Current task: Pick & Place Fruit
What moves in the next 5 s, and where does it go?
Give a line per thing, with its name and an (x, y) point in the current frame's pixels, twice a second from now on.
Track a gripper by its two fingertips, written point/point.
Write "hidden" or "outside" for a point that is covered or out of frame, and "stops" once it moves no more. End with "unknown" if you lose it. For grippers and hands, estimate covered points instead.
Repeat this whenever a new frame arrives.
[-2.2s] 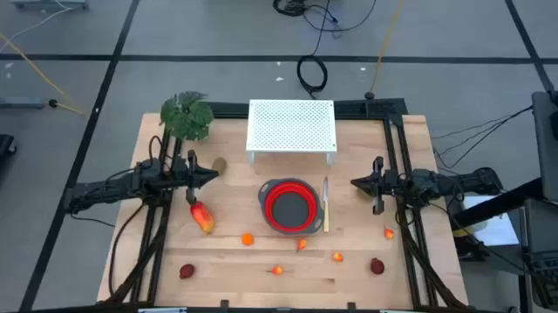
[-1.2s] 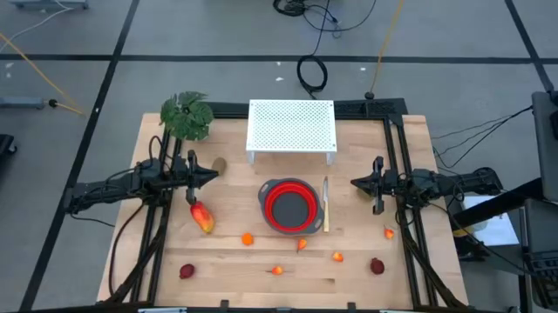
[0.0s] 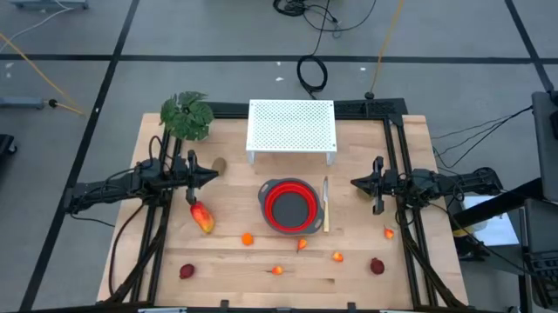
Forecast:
robot's right gripper: (351, 182)/(351, 182) (351, 182)/(351, 182) (351, 181)/(351, 181) (353, 178)/(353, 178) (341, 178)/(341, 178) (329, 190)/(329, 190) (321, 195)/(322, 193) (318, 196)/(322, 188) (317, 194)/(321, 188) (314, 196)/(320, 189) (311, 203)/(320, 193)

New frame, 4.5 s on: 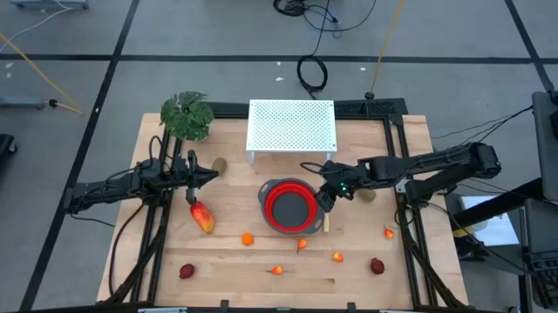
red and gray colander: (290, 206) (290, 206) (290, 206) (290, 206) (290, 206) (292, 207) (294, 212) (286, 212) (283, 211) (294, 211) (305, 212)
robot's left gripper: (218, 173)/(219, 175) (218, 173)/(219, 175) (218, 173)/(219, 175) (218, 173)/(219, 175) (218, 173)/(218, 175) (217, 171)/(217, 172) (217, 170)/(217, 172) (210, 164)/(209, 165) (209, 159)/(209, 160) (226, 156)/(226, 157) (258, 168)/(258, 169)
robot's right gripper: (314, 196)/(320, 189) (311, 203)/(320, 193) (310, 202)/(319, 193) (313, 200)/(323, 191) (311, 200)/(318, 194) (312, 200)/(316, 197) (313, 198)/(314, 197) (303, 193)/(303, 192) (297, 189)/(297, 188) (308, 188)/(308, 187) (318, 188)/(318, 188)

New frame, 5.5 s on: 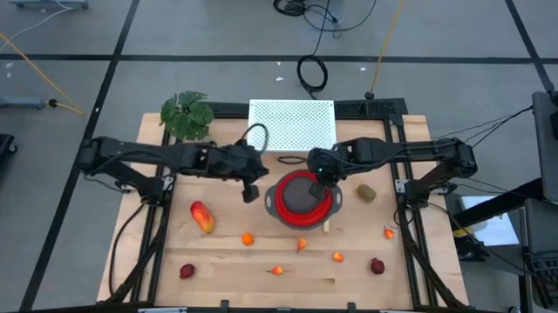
red and gray colander: (303, 199) (300, 196) (296, 197) (291, 199) (286, 200) (281, 202) (279, 200) (276, 191) (282, 187) (284, 166) (279, 144)
robot's left gripper: (269, 170)/(269, 172) (273, 169)/(273, 171) (274, 170)/(275, 172) (273, 166)/(278, 175) (272, 165)/(279, 177) (279, 174)/(280, 176) (275, 174)/(276, 175) (269, 167)/(270, 168) (275, 165)/(275, 165) (275, 144)/(276, 145) (271, 125)/(272, 125)
robot's right gripper: (318, 177)/(318, 176) (316, 174)/(316, 173) (314, 173)/(315, 173) (309, 173)/(310, 173) (301, 179)/(301, 179) (298, 178)/(299, 178) (294, 179)/(298, 174) (303, 177)/(306, 172) (313, 186)/(313, 185) (330, 190)/(330, 190) (345, 188)/(345, 188)

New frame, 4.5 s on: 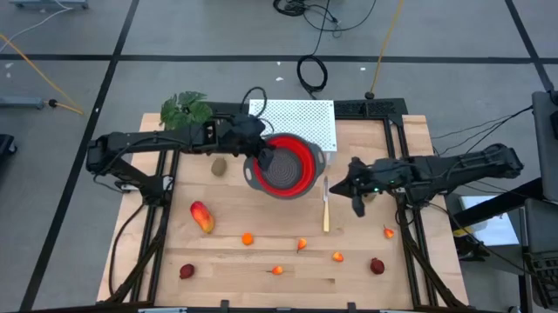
red and gray colander: (284, 166) (279, 144) (275, 123) (275, 117) (275, 114) (276, 112) (274, 118) stops
robot's left gripper: (275, 144)/(276, 145) (271, 125)/(272, 125) (263, 108)/(264, 108) (259, 104)/(260, 104) (260, 102)/(261, 102) (264, 103)/(265, 103) (263, 107)/(264, 107) stops
robot's right gripper: (330, 190)/(330, 190) (345, 188)/(345, 188) (352, 185)/(352, 185) stops

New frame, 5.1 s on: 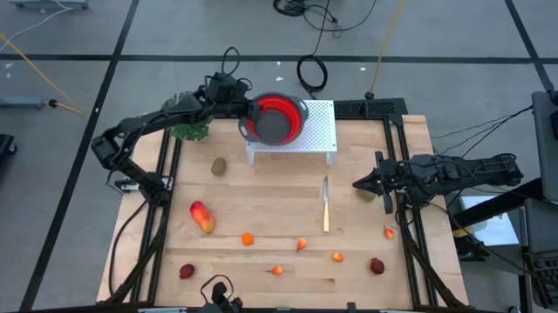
robot's left gripper: (262, 106)/(263, 107) (264, 109)/(265, 110) (263, 108)/(264, 109) (262, 106)/(265, 108) (259, 101)/(265, 104) (254, 95)/(261, 99) (248, 85)/(254, 88) (250, 113)/(251, 115) (252, 146)/(252, 146) (248, 169)/(248, 169) (231, 192)/(231, 192)
robot's right gripper: (353, 185)/(353, 185) (353, 185)/(353, 185) (353, 185)/(353, 185) (353, 185)/(353, 185) (353, 185)/(353, 185) (353, 185)/(353, 185) (353, 185)/(353, 185) (353, 185)/(353, 185) (355, 187)/(355, 187) (365, 183)/(365, 183) (359, 186)/(359, 186)

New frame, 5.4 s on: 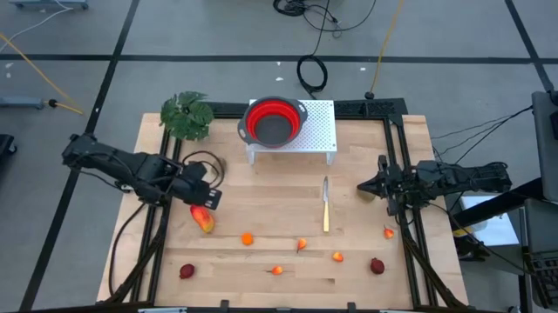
red-yellow mango: (202, 217) (202, 217) (202, 217) hidden hidden hidden hidden hidden (218, 202) (230, 200) (251, 197)
robot's left gripper: (209, 199)/(209, 199) (198, 200)/(202, 201) (188, 206)/(207, 207) (187, 213)/(209, 208) (186, 219)/(206, 212) (190, 220)/(209, 213) (193, 222)/(212, 215) (196, 219)/(207, 215) (205, 214)/(216, 212) (234, 193)/(243, 199) (256, 192)/(258, 206)

